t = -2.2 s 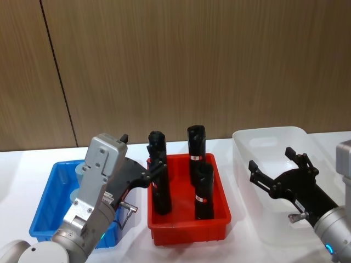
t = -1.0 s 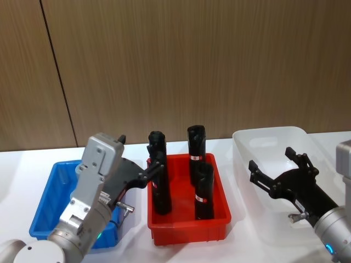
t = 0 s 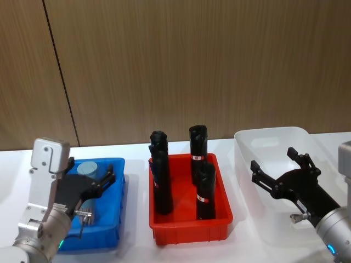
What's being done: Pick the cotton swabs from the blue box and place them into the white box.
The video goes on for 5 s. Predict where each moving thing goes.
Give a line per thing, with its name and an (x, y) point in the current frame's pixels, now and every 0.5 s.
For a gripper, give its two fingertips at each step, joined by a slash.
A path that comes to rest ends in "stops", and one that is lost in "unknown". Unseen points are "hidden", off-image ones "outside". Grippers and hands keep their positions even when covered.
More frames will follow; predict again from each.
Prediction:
cotton swab jar with blue lid: (83, 207) (83, 207) (83, 207) (83, 207) (83, 207) (83, 207) (83, 207) (84, 207) (83, 199) (86, 180) (99, 163)
left gripper: (72, 159)/(111, 167) (58, 175)/(97, 181) (55, 184)/(93, 187) (57, 189)/(93, 191) (64, 189)/(98, 191) (70, 188)/(103, 190) (70, 189)/(103, 191) (72, 190)/(98, 192) (72, 184)/(97, 187) (75, 162)/(100, 167) (89, 144)/(113, 152)

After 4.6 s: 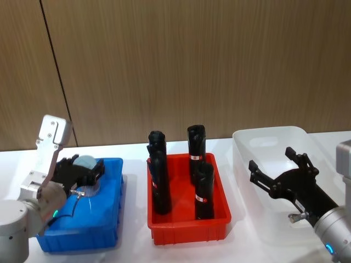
cotton swab jar with blue lid: (87, 175) (101, 160) (125, 158) (145, 169) (165, 181) (178, 191) (178, 185) (178, 183) stops
left gripper: (76, 157)/(101, 162) (92, 141)/(116, 150) (116, 138)/(138, 150) (138, 146)/(156, 162) (160, 155)/(174, 174) (177, 167)/(186, 184) (177, 161)/(187, 179) (178, 159)/(188, 177) stops
right gripper: (252, 163)/(288, 150) (252, 163)/(288, 150) (253, 163)/(290, 150) (253, 163)/(289, 150) (252, 163)/(288, 150) (252, 163)/(288, 150) (252, 163)/(288, 150) (241, 169)/(275, 150) (230, 174)/(262, 150) (218, 182)/(240, 155) (204, 191)/(217, 162)

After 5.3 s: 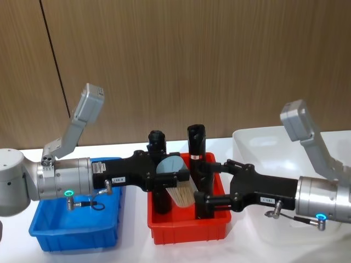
cotton swab jar with blue lid: (177, 181) (178, 181) (178, 181) (179, 181) (178, 181) (177, 182) (176, 182) (178, 181) (193, 175) (222, 158) (250, 146)
right gripper: (196, 197)/(202, 166) (191, 198)/(199, 168) (186, 200)/(196, 170) (181, 202)/(192, 172) (177, 203)/(188, 174) (173, 201)/(184, 176) (172, 198)/(183, 179) (174, 197)/(185, 178) (189, 190)/(200, 172) (216, 172)/(230, 157) (244, 158)/(260, 145)

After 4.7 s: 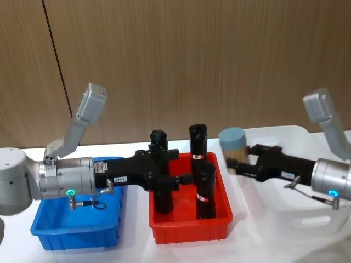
cotton swab jar with blue lid: (235, 150) (261, 144) (284, 144) (293, 170) (300, 191) (300, 191) (300, 191) hidden hidden hidden hidden
left gripper: (175, 154)/(189, 179) (175, 154)/(188, 179) (174, 154)/(188, 179) (174, 154)/(188, 179) (174, 154)/(188, 179) (172, 154)/(190, 179) (166, 152)/(190, 177) (159, 149)/(186, 173) (150, 145)/(180, 168) (138, 141)/(172, 161) (129, 137)/(166, 163)
right gripper: (229, 163)/(243, 149) (254, 154)/(271, 143) (274, 148)/(293, 138) (275, 153)/(298, 141) (275, 158)/(300, 143) (267, 161)/(294, 146) (258, 164)/(287, 149) (252, 164)/(285, 150) (251, 164)/(287, 150) stops

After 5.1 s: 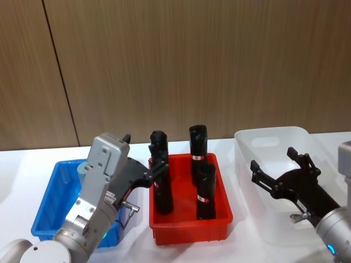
right gripper: (253, 163)/(290, 150) (253, 164)/(290, 151) (242, 167)/(278, 152) (224, 174)/(257, 158) (204, 181)/(236, 164) (197, 183)/(227, 167) (199, 183)/(228, 168) (199, 184)/(227, 169) (193, 186)/(221, 172) (192, 185)/(213, 174) (193, 180)/(209, 172)

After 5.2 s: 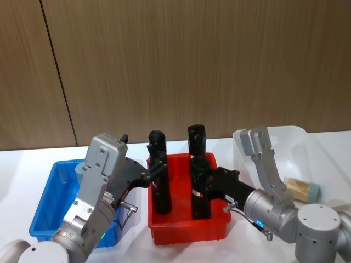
black bag roll with label: (201, 188) (210, 164) (227, 136) (247, 120) (266, 122) (276, 134) (279, 140) (282, 141) (281, 140) (270, 178) (266, 196)
right gripper: (193, 178)/(209, 169) (205, 156)/(221, 146) (225, 129)/(241, 120) (246, 114)/(262, 104) (262, 117)/(278, 107) (272, 128)/(287, 119) (275, 134)/(290, 125) (278, 136)/(293, 127) (277, 135)/(293, 125) (269, 127)/(293, 118) (264, 128)/(297, 117)

